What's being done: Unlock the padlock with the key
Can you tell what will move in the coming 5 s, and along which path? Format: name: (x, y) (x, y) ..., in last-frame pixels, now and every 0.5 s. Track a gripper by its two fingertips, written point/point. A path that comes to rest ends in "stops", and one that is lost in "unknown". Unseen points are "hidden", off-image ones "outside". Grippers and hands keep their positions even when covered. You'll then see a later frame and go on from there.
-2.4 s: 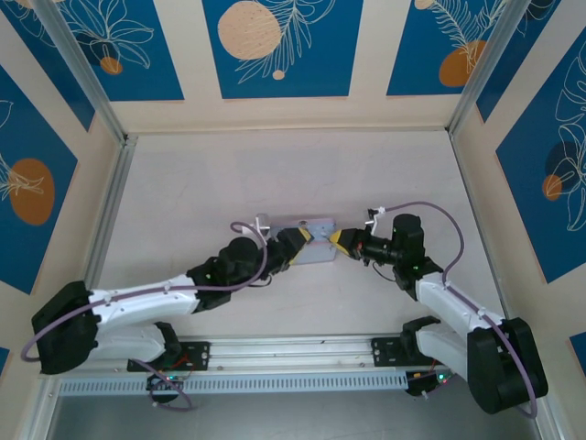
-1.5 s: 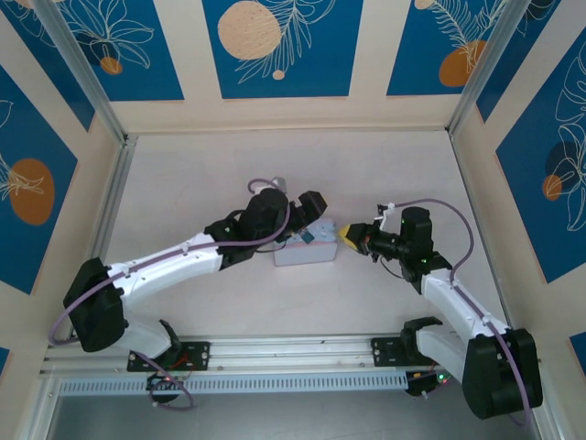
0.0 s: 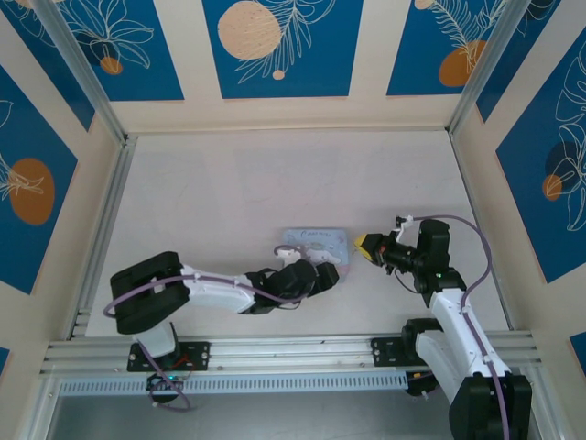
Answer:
light blue tin box: (316, 254) (320, 236) (323, 224) (322, 219) (324, 214) stops
small silver key: (353, 249) (351, 232) (349, 222) stops
robot's left gripper: (309, 282)/(332, 272) (320, 256)/(339, 243) (318, 253)/(340, 254) (313, 245)/(335, 253) (318, 241)/(338, 246) (323, 237)/(337, 237) (324, 242)/(337, 240) (323, 239)/(335, 235) (322, 237)/(331, 235) (322, 238)/(329, 236) (323, 237)/(326, 237)
robot's right gripper: (357, 241)/(357, 241) (353, 232)/(353, 232) (350, 215)/(351, 215) stops

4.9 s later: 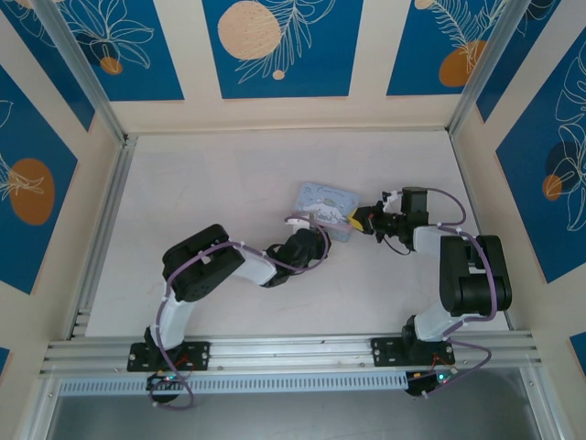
light blue tin box: (326, 212) (318, 213) (314, 219) (316, 220) (318, 217) (317, 215) (317, 214) (317, 214) (316, 212) (314, 210) (312, 208)
small blue padlock: hidden hidden hidden (317, 241) (318, 234) (319, 230) (319, 229) (319, 229) (318, 227) stops
small silver key: (346, 223) (345, 217) (337, 249) (334, 255) (334, 249) (332, 245) (330, 241) (329, 238) (327, 235) (326, 233) (326, 230)
robot's left gripper: (322, 238)/(326, 237) (321, 238)/(323, 237) (312, 246)/(314, 245) (319, 246)/(320, 245) (321, 238)/(321, 237) (322, 234)/(323, 233) stops
robot's right gripper: (349, 217)/(349, 217) (350, 213)/(350, 213) (339, 251)/(339, 252) (339, 253)/(339, 253) (337, 247)/(337, 247) (336, 242)/(336, 242) (334, 240)/(334, 241) (333, 238)/(333, 238) (332, 236)/(332, 237) (329, 234)/(329, 234) (331, 229)/(331, 229)

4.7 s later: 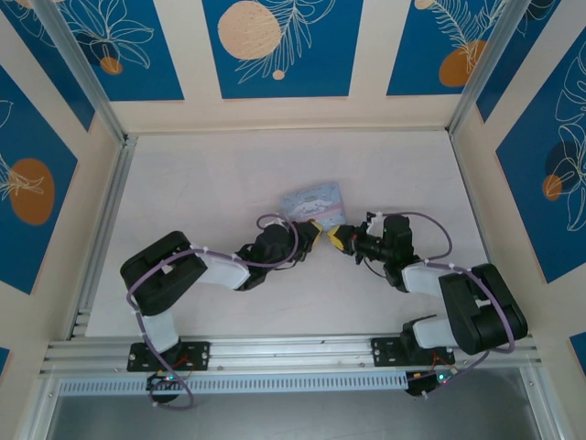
small silver key: (326, 232) (326, 228) (325, 225) (321, 223) (318, 223) (321, 225) (324, 225) (325, 223) (324, 220) stops
robot's left gripper: (321, 231)/(321, 230) (321, 230)/(321, 229) (318, 225)/(319, 224) (316, 223)/(317, 221) (317, 220)/(317, 219) (319, 224)/(319, 223) (319, 226)/(320, 225) (319, 223)/(319, 221) stops
robot's right gripper: (329, 232)/(329, 233) (330, 228)/(330, 228) (327, 225)/(327, 225) (325, 223)/(325, 223) (320, 223)/(320, 223) (327, 225)/(327, 225) (329, 224)/(329, 224) (328, 221)/(328, 221) (329, 219)/(329, 219) stops

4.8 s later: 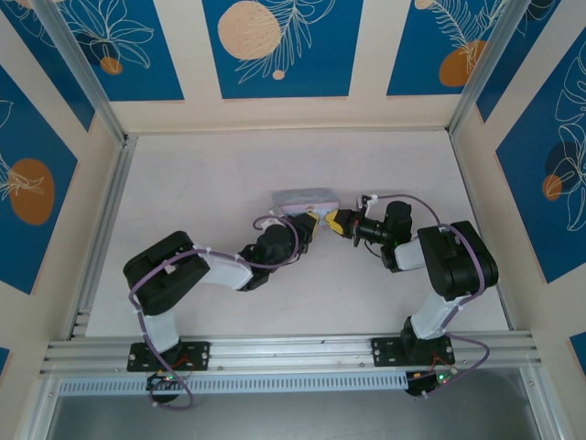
light blue tin box: (307, 208) (306, 208) (301, 207) (302, 208) (314, 221) stops
small blue padlock: (312, 214) (312, 214) (308, 211) (308, 215) (315, 233) (317, 238) (316, 240) (315, 241) (314, 240) (314, 238) hidden
small silver key: (323, 216) (323, 216) (316, 212) (316, 218) (322, 242) (324, 246) hidden hidden hidden hidden hidden
robot's left gripper: (318, 219)/(318, 218) (318, 219)/(318, 218) (314, 215)/(314, 213) (315, 221)/(315, 219) (320, 237)/(320, 236) (320, 244)/(321, 242) stops
robot's right gripper: (327, 216)/(327, 217) (326, 215)/(326, 215) (317, 210)/(317, 210) (319, 204)/(320, 215) (334, 221)/(344, 233) (330, 243)/(343, 241) (324, 255)/(338, 249) (323, 255)/(334, 249) (325, 250)/(328, 249) (322, 248)/(336, 242) (320, 254)/(332, 246)

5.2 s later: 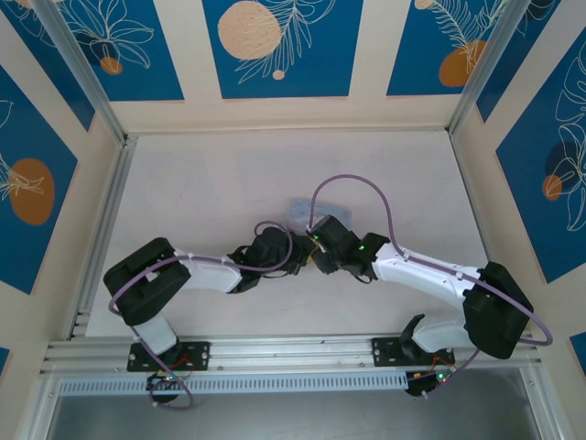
light blue tin box: (319, 224) (317, 224) (314, 223) (313, 225) (313, 222) (305, 210) stops
small blue padlock: hidden hidden (310, 237) (310, 247) (313, 256) (309, 240) (309, 239) (309, 237) (305, 236) (303, 235) hidden
small silver key: hidden hidden hidden (316, 257) (316, 265) (307, 252) (306, 252) (305, 252) (300, 247) (296, 243) (296, 244)
robot's left gripper: (317, 248)/(317, 246) (317, 246)/(317, 245) (315, 244)/(316, 243) (311, 253)/(312, 251) (304, 264)/(313, 251) (285, 239)/(302, 223) (265, 207)/(290, 198) (259, 209)/(284, 200) (260, 211)/(285, 202) (256, 214)/(282, 206) (256, 216)/(282, 207)
robot's right gripper: (321, 255)/(332, 247) (322, 250)/(327, 246) (318, 252)/(331, 245) (318, 264)/(337, 263) (318, 248)/(334, 254) (316, 219)/(329, 226) (310, 240)/(321, 244) (306, 240)/(316, 242) (306, 239)/(311, 240) (307, 239)/(310, 240) (298, 236)/(309, 239)

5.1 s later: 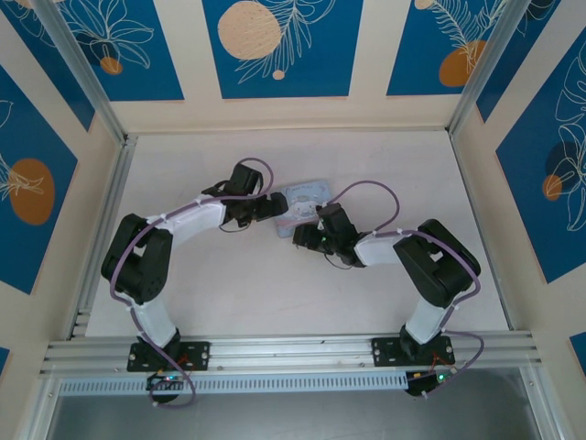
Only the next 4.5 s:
light blue tin box: (304, 208) (304, 206) (308, 202) (311, 198) (315, 193) (320, 193) (332, 189) (346, 187) (329, 201) (327, 209)
small blue padlock: hidden (299, 234) (308, 227) (316, 221) (325, 214) (332, 213) (344, 209) (355, 207) (331, 225) (331, 236)
small silver key: (297, 245) (294, 242) (302, 235) (310, 229) (319, 222) (326, 221) (339, 216) (351, 214) (325, 234) (325, 243)
robot's left gripper: (256, 217)/(282, 208) (256, 221)/(281, 211) (259, 220)/(283, 210) (271, 219)/(294, 209) (276, 217)/(298, 207) (279, 216)/(301, 206) (281, 214)/(302, 205) (271, 221)/(294, 212) (265, 229)/(291, 221) (276, 213)/(304, 208)
robot's right gripper: (296, 235)/(307, 238) (302, 234)/(303, 234) (303, 230)/(303, 230) (323, 219)/(323, 220) (328, 212)/(328, 213) (339, 206)/(339, 206) (342, 210)/(343, 210) (359, 202)/(359, 202) (333, 229)/(333, 230) (335, 234)/(335, 234)

